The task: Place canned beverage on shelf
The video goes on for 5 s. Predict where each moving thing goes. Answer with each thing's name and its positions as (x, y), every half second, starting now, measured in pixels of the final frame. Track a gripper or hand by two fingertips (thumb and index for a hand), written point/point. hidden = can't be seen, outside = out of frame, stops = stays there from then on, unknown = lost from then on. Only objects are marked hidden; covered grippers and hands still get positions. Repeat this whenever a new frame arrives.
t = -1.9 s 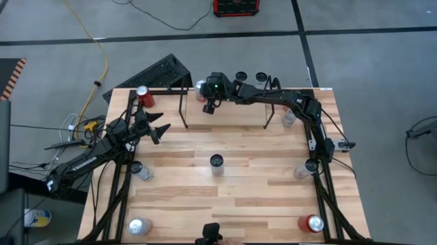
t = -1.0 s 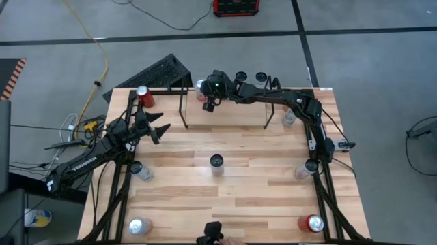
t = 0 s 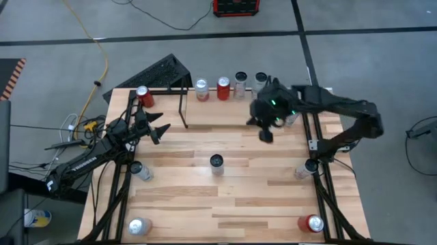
robot's left gripper: (164, 114)/(170, 124) (163, 114)/(169, 120) (163, 111)/(164, 119) (153, 120)/(154, 131) (140, 143)/(146, 154) (151, 154)/(152, 170) (146, 156)/(148, 173) (135, 153)/(146, 164) (134, 159)/(147, 167) (133, 161)/(147, 170) (135, 165)/(148, 174)
robot's right gripper: (246, 124)/(246, 124) (258, 149)/(258, 149) (259, 152)/(259, 151) (258, 151)/(258, 150) (256, 143)/(256, 142) (256, 139)/(256, 138) (255, 137)/(255, 136) (255, 139)/(255, 139) (254, 143)/(254, 142) stops

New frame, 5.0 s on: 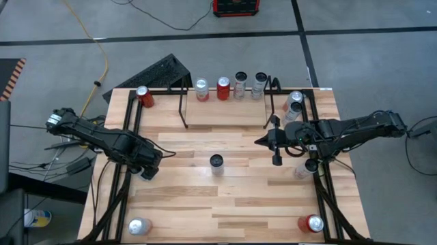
white slim can with black lid: (141, 171) (141, 169) (157, 161) (171, 156) (177, 155) (173, 154) stops
robot's left gripper: (135, 165)/(148, 174) (137, 167)/(145, 174) (154, 153)/(157, 163) (169, 143)/(167, 154) (177, 146)/(173, 158) (179, 141)/(177, 155) (163, 139)/(173, 149) (163, 139)/(175, 143) (162, 140)/(174, 144) (164, 143)/(176, 148) (164, 144)/(176, 150)
robot's right gripper: (255, 143)/(255, 142) (255, 143)/(255, 142) (253, 142)/(253, 142) (249, 146)/(249, 145) (249, 146)/(249, 145) (249, 146)/(249, 145) (249, 147)/(249, 146) (251, 153)/(251, 152) stops

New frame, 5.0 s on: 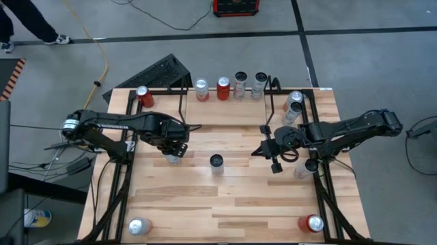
white slim can with black lid: (171, 153) (171, 154) (175, 152) (199, 131) (214, 116) (213, 110) stops
hand on the left: outside outside outside outside (194, 5)/(190, 7) (211, 7)/(206, 9) (251, 24)/(245, 25) (307, 47)/(305, 51) (366, 70)/(369, 79) (394, 102)/(396, 112) (404, 135)/(407, 145)
robot's left gripper: (164, 144)/(176, 150) (165, 149)/(176, 155) (168, 148)/(177, 154) (187, 127)/(195, 133) (213, 103)/(218, 112) (209, 101)/(213, 109) (207, 98)/(212, 110) (200, 94)/(206, 106) (176, 81)/(184, 95) (169, 106)/(175, 120) (163, 115)/(168, 127)
robot's right gripper: (252, 156)/(251, 155) (252, 156)/(251, 155) (252, 155)/(251, 155) (252, 155)/(251, 155) (252, 155)/(252, 155) (252, 155)/(251, 154) (252, 155)/(251, 154) (251, 154)/(251, 154) (244, 141)/(244, 141) (222, 110)/(223, 109) (208, 105)/(209, 103)

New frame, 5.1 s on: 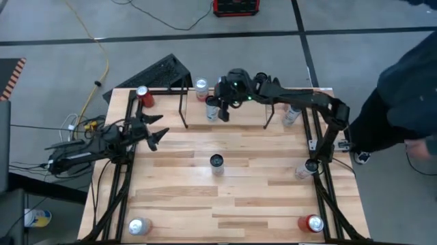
white slim can with black lid: (212, 108) (212, 108) (212, 108) (212, 108) (215, 108) (217, 108) (233, 105) (249, 103) (257, 99) stops
hand on the left: (406, 142)/(408, 152) (416, 138)/(414, 148) outside outside outside outside outside outside outside outside outside
hand on the right: outside (324, 15)/(320, 0) (366, 38)/(359, 12) (378, 69)/(371, 50) outside outside outside outside outside outside outside
robot's left gripper: (163, 115)/(168, 128) (171, 128)/(173, 141) stops
robot's right gripper: (207, 103)/(208, 101) (211, 101)/(212, 90) (209, 106)/(209, 91) (209, 108)/(209, 94) (208, 106)/(209, 94) (212, 106)/(215, 95) (237, 98)/(243, 88) (247, 97)/(256, 89) (251, 96)/(260, 89) stops

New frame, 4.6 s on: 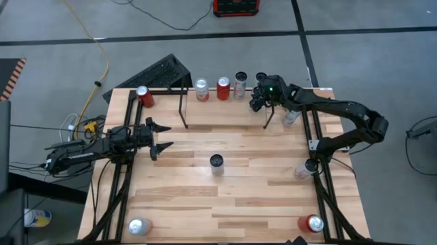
robot's right gripper: (252, 95)/(261, 88) (254, 95)/(263, 88) (254, 96)/(263, 88) (253, 97)/(264, 88) (250, 92)/(261, 81) (252, 103)/(256, 97) (259, 101)/(259, 101) (259, 99)/(260, 99) (258, 100)/(259, 100) (249, 117)/(250, 117) (243, 146)/(243, 146)

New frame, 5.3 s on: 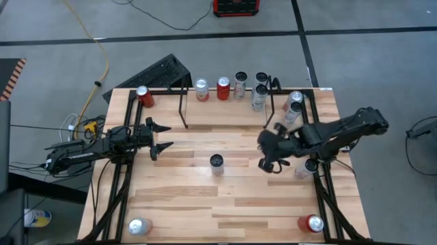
robot's right gripper: (258, 148)/(258, 147) (246, 150)/(247, 150) (261, 170)/(261, 169) (296, 170)/(297, 170) (302, 180)/(306, 180) (305, 187)/(307, 186) (291, 166)/(292, 163) (293, 166)/(292, 164) (284, 162)/(282, 154) (237, 171)/(233, 157) (218, 162)/(215, 148)

